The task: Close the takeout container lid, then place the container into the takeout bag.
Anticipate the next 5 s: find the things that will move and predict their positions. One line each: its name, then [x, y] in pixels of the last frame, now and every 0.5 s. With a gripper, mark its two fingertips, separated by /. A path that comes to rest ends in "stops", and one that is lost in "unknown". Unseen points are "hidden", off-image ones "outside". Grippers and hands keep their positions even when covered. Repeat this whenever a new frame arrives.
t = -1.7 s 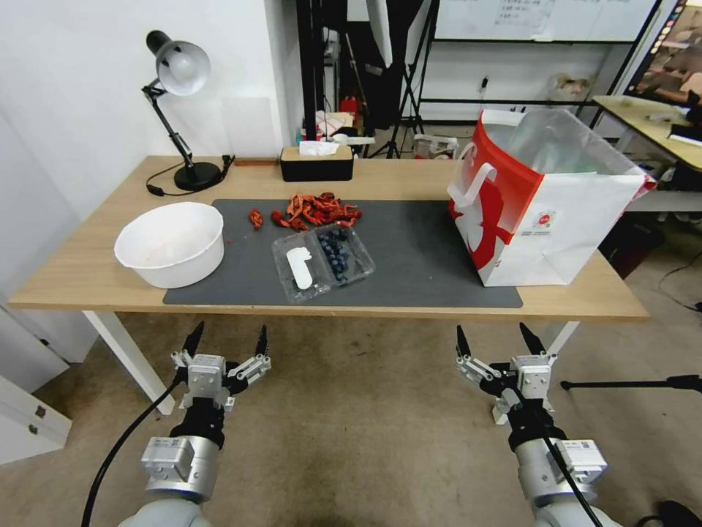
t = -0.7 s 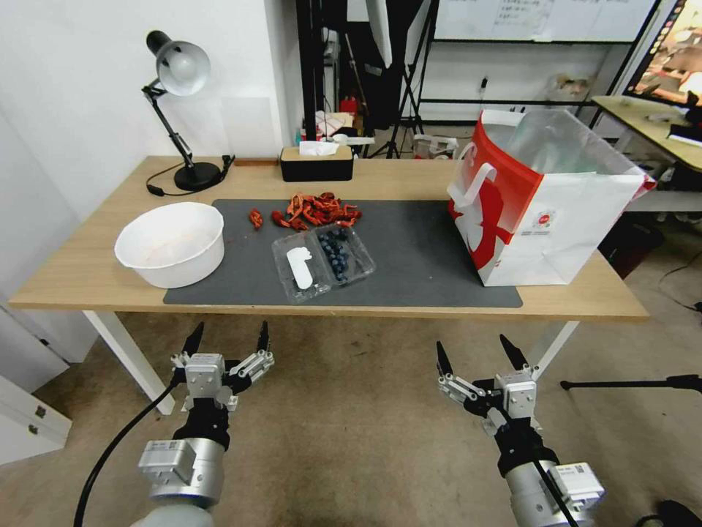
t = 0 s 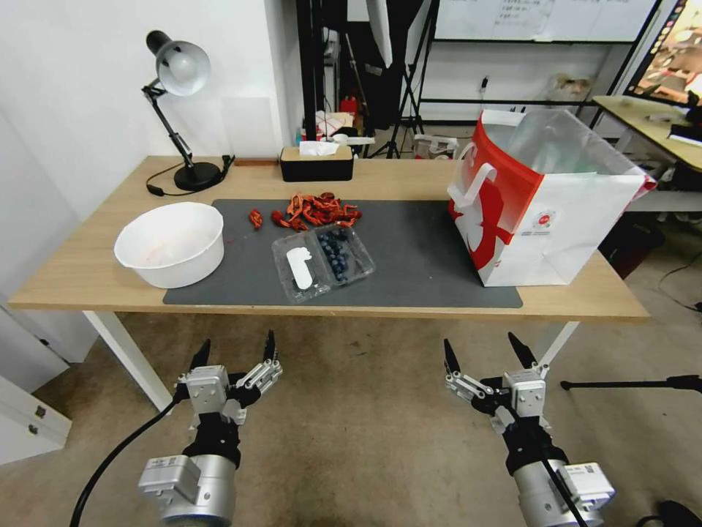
robot's left gripper: [212, 340]/[271, 332] [218, 340]/[276, 335] [225, 336]/[282, 335] [218, 340]/[275, 337] [214, 345]/[271, 341] [214, 346]/[270, 342] [211, 345]/[268, 341] [208, 347]/[265, 342] [206, 347]/[263, 341] stops
robot's right gripper: [506, 334]/[445, 341] [509, 325]/[449, 333] [513, 290]/[456, 296] [463, 277]/[414, 288] [417, 270]/[370, 282] [393, 274]/[348, 288] [383, 273]/[339, 289] [377, 272]/[333, 289] [376, 271]/[333, 288] [369, 269]/[327, 287] [354, 270]/[312, 288]

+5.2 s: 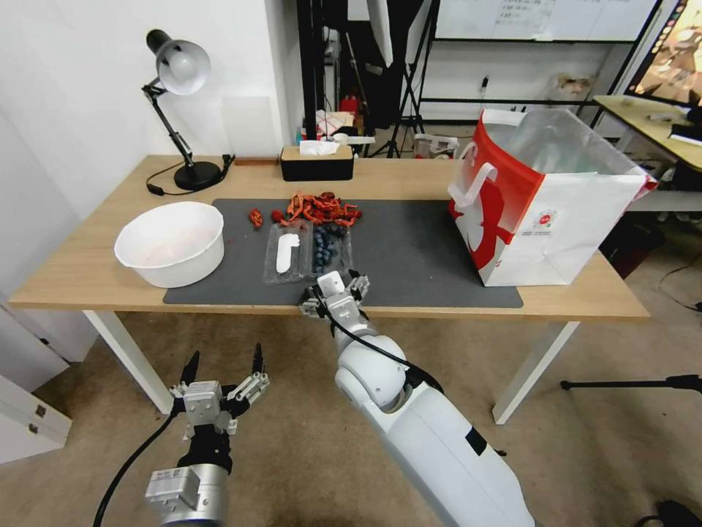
robot's left gripper: [201, 352]/[259, 344] [200, 352]/[259, 344] [205, 347]/[262, 341] [213, 347]/[270, 343] [219, 349]/[275, 346] [251, 337]/[293, 320] [287, 300]/[308, 266] [297, 289]/[318, 256] [299, 283]/[319, 250] stops
robot's right gripper: [347, 272]/[305, 291] [354, 269]/[309, 287] [440, 254]/[388, 262] [480, 313]/[428, 319] [473, 327]/[420, 334] [467, 324]/[415, 333] [463, 328]/[411, 340] [464, 337]/[411, 348] [467, 340]/[414, 350] stops

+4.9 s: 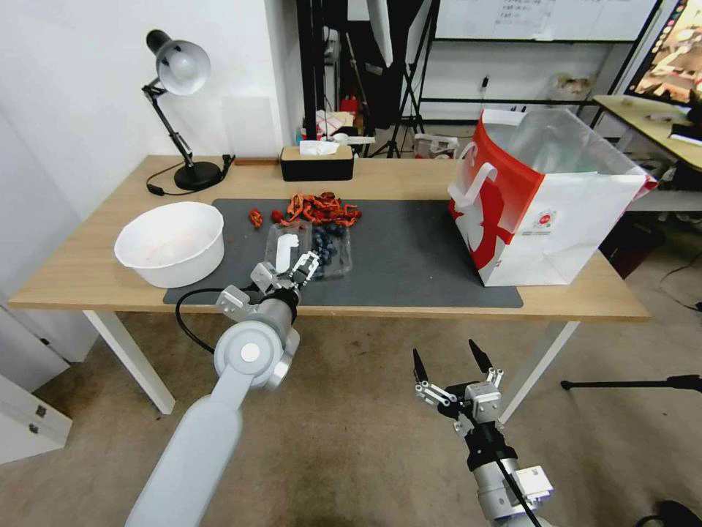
clear plastic blueberry container: [308, 250] [307, 247] [306, 244] [311, 243] [317, 242] [322, 242] [328, 242] [334, 242] stops
robot's left gripper: [297, 282]/[317, 249] [293, 275]/[311, 241] [288, 264]/[311, 236] [287, 255]/[319, 236] [289, 243]/[320, 224] [300, 236]/[326, 216] [322, 229]/[341, 206] [346, 234]/[368, 212] [355, 251]/[377, 234] [356, 254]/[364, 249] [354, 254]/[354, 254]
robot's right gripper: [467, 342]/[414, 352] [463, 346]/[410, 356] [461, 347]/[409, 357] [460, 348]/[408, 359] [460, 348]/[408, 359] [458, 350]/[406, 361] [458, 352]/[405, 363] [458, 352]/[406, 363] [462, 351]/[410, 361] [487, 289]/[442, 292] [460, 232]/[437, 214]

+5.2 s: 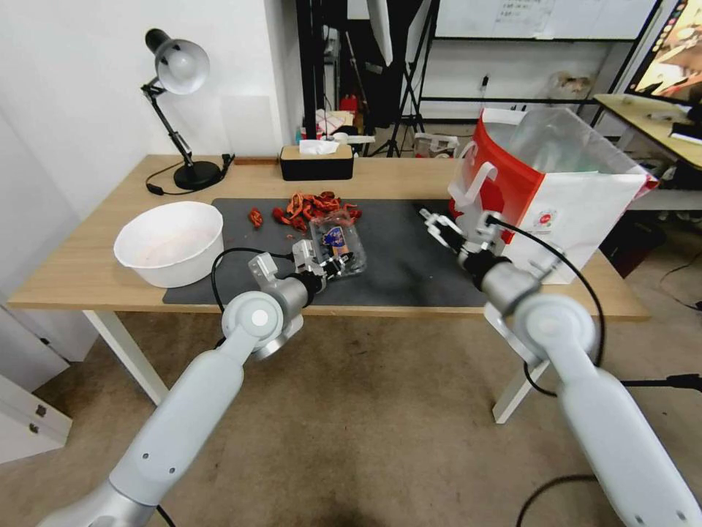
clear plastic blueberry container: [337, 245] [337, 245] [337, 245] [337, 245] [337, 245] [336, 246] [338, 248] [343, 248] [354, 247] [367, 217] [375, 144]
robot's left gripper: [352, 254]/[352, 254] [352, 255]/[352, 255] [350, 255]/[350, 255] [350, 256]/[350, 256] [349, 256]/[349, 256] [347, 255]/[347, 255] [343, 252]/[343, 252] [308, 251]/[308, 251] [284, 275]/[293, 275] [239, 289]/[274, 295] [218, 312]/[265, 318]
robot's right gripper: [437, 223]/[414, 203] [400, 223]/[370, 209] [379, 231]/[347, 221] [364, 235]/[331, 226] [357, 242]/[325, 232] [349, 243]/[330, 237] [348, 244]/[347, 244] [355, 241]/[354, 241] [373, 241]/[373, 241] [379, 230]/[379, 230] [390, 145]/[390, 145]

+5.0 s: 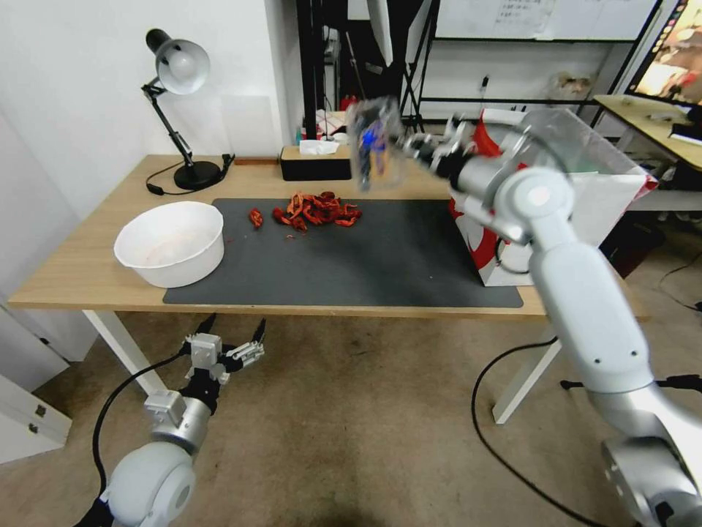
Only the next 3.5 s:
clear plastic blueberry container: [375, 144] [486, 66] [564, 73] hidden hidden hidden hidden hidden
robot's left gripper: [218, 312]/[265, 318] [221, 324]/[268, 328] [230, 323]/[276, 328] [232, 327]/[278, 331] [230, 327]/[277, 331] [232, 323]/[279, 327] [226, 321]/[273, 324] [228, 328]/[275, 330]
robot's right gripper: [390, 145]/[390, 145] [514, 43]/[514, 43] [603, 68]/[602, 67] [590, 116]/[581, 112] [588, 136]/[554, 120] [586, 125]/[533, 122] [566, 199]/[508, 208] [553, 296]/[498, 298]

